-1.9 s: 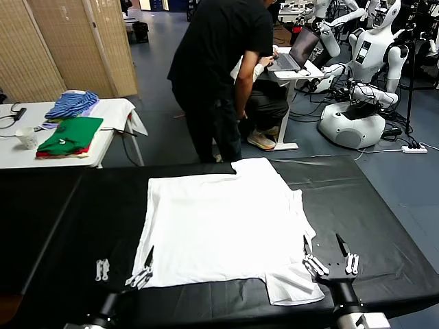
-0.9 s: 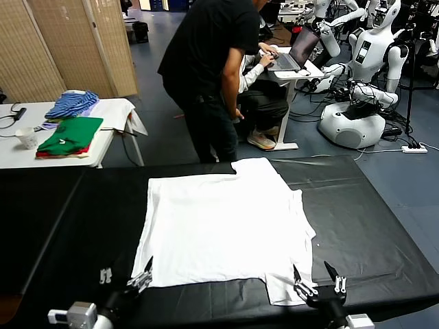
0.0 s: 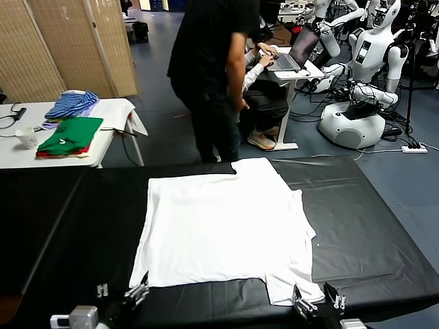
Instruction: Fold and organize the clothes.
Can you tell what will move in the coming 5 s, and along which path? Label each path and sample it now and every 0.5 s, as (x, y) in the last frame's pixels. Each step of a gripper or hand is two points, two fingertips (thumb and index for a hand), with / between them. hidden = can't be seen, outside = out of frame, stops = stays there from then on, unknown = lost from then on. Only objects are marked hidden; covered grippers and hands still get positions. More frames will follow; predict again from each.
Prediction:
white T-shirt: (228, 231) (228, 231) (229, 231) (230, 231) (230, 231) (229, 229) (227, 224) (225, 219) (225, 215) stops
standing person's right hand: (249, 108)/(243, 113) (263, 99)/(255, 104) (296, 102)/(287, 108) (297, 95)/(290, 102) (297, 87)/(291, 93) (295, 84)/(290, 89) (291, 86)/(285, 91) (288, 88)/(281, 93) (285, 88)/(279, 93) stops
robot's left gripper: (122, 272)/(153, 271) (127, 278)/(157, 277) (143, 280)/(151, 280) (149, 278)/(152, 278) (149, 279)/(152, 279) (137, 282)/(140, 283) (135, 268)/(138, 268) (140, 241)/(142, 241) (142, 232)/(145, 232) stops
robot's right gripper: (324, 286)/(293, 287) (319, 287)/(298, 287) (307, 291)/(304, 291) (302, 288)/(299, 287) (303, 292)/(300, 292) (301, 285)/(298, 285) (303, 237)/(300, 236) (299, 221)/(296, 221) (292, 218)/(289, 218) (285, 210)/(283, 210) (284, 203)/(282, 203)

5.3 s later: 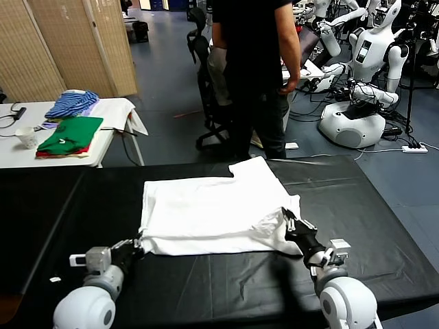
white T-shirt: (225, 212) (225, 212) (225, 212) (225, 212) (225, 212) (225, 212) (225, 212) (225, 212) (223, 215) (225, 221) (225, 231)
robot's left gripper: (143, 232)/(145, 232) (143, 232)/(146, 232) (134, 229)/(154, 228) (125, 236)/(154, 238) (126, 246)/(155, 249) (130, 242)/(158, 242) (137, 243)/(165, 245) (149, 247)/(154, 247) (146, 251)/(150, 251) (149, 260)/(152, 261) (142, 273)/(145, 274)
robot's right gripper: (282, 201)/(280, 201) (282, 200)/(279, 201) (299, 202)/(273, 203) (315, 214)/(287, 214) (316, 233)/(288, 234) (310, 235)/(283, 236) (309, 239)/(282, 240) (297, 240)/(292, 240) (300, 244)/(297, 244) (303, 252)/(301, 252) (305, 267)/(302, 267)

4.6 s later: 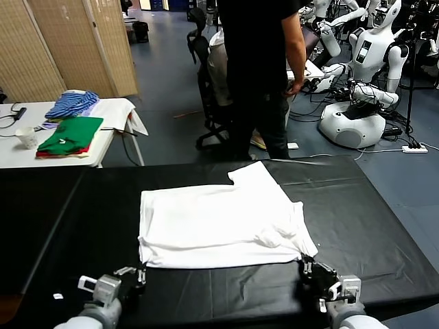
white T-shirt: (226, 223) (224, 234) (224, 239) stops
standing person's right hand: (289, 89)/(285, 95) (292, 87)/(287, 93) (299, 36)/(296, 37) (299, 15)/(297, 14) (296, 16)/(294, 14) (296, 16)/(293, 14) outside outside outside outside outside
robot's left gripper: (148, 264)/(151, 265) (140, 273)/(143, 274) (136, 273)/(144, 278) (116, 262)/(143, 280) (108, 232)/(140, 240) (131, 205)/(158, 209) (132, 200)/(158, 203) (133, 201)/(158, 203) (134, 202)/(159, 202) (138, 205)/(161, 206) (144, 204)/(161, 205)
robot's right gripper: (304, 257)/(302, 257) (305, 269)/(302, 269) (315, 269)/(297, 269) (337, 260)/(304, 261) (328, 216)/(298, 218) (315, 187)/(289, 191) (289, 177)/(266, 181) (277, 172)/(255, 176) (275, 176)/(254, 179) (272, 179)/(256, 181) (264, 180)/(259, 181)

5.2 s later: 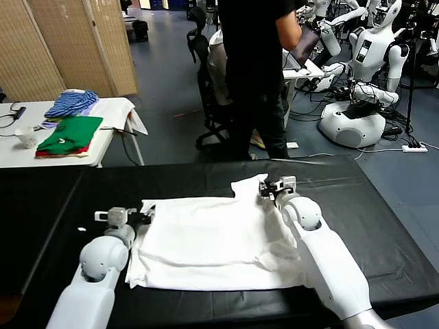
white T-shirt: (224, 241) (224, 241) (223, 242) (221, 245) (221, 251) (222, 254) (221, 255) stops
robot's left gripper: (145, 203)/(160, 204) (150, 202)/(155, 202) (145, 202)/(149, 202) (148, 216)/(153, 216) (145, 228)/(147, 228) (145, 231)/(148, 231) (143, 232)/(146, 233) (144, 244)/(146, 245) (142, 254)/(144, 254) (125, 247)/(154, 253) (127, 253)/(155, 255)
robot's right gripper: (263, 181)/(260, 181) (263, 182)/(261, 182) (266, 180)/(264, 180) (275, 196)/(272, 196) (284, 211)/(282, 211) (289, 218)/(286, 218) (290, 223)/(288, 223) (292, 227)/(289, 227) (300, 231)/(287, 231) (313, 231)/(285, 232) (312, 237)/(283, 239)

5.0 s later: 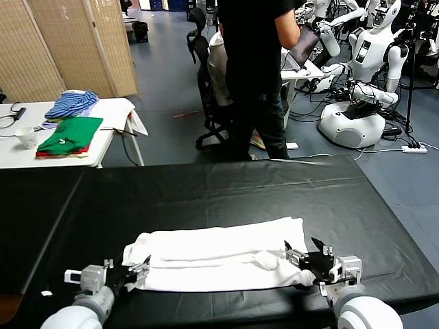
white T-shirt: (219, 257) (218, 257) (218, 256) (187, 253) (169, 250) (182, 249) (197, 250) (200, 251) (201, 251) (204, 251) (207, 250)
robot's left gripper: (127, 253)/(155, 255) (138, 257)/(165, 258) (148, 254)/(152, 254) (108, 238)/(112, 238) (110, 226)/(114, 227) (152, 222)/(156, 224) (191, 227)/(194, 229) (213, 233)/(217, 235) (222, 231)/(225, 234) (228, 230)/(231, 232) (236, 232)/(239, 235)
robot's right gripper: (312, 237)/(283, 239) (314, 240)/(286, 241) (318, 240)/(288, 241) (322, 238)/(292, 239) (330, 238)/(299, 236) (333, 244)/(301, 241) (338, 251)/(306, 246) (334, 251)/(303, 246) (333, 253)/(301, 248) stops

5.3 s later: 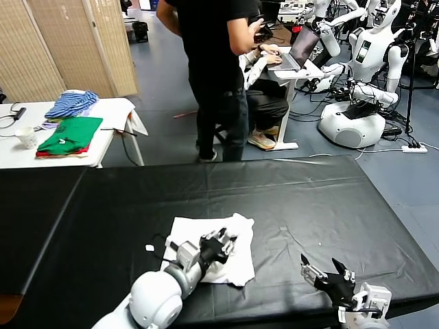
robot's left gripper: (233, 227)/(244, 235) (232, 220)/(258, 233) (189, 224)/(216, 238) (206, 251)/(233, 269) (207, 251)/(234, 267) (223, 257)/(232, 262) (238, 267)/(247, 273) (241, 258)/(269, 277) (198, 236)/(227, 253) (171, 229)/(200, 241) (169, 228)/(197, 239)
robot's right gripper: (331, 255)/(300, 250) (327, 254)/(296, 250) (288, 236)/(257, 243) (291, 229)/(260, 237) (297, 228)/(266, 235) (299, 230)/(268, 236) (298, 232)/(266, 238) (298, 233)/(267, 238) (287, 235)/(259, 235) (267, 230)/(241, 230) (255, 233)/(246, 233)

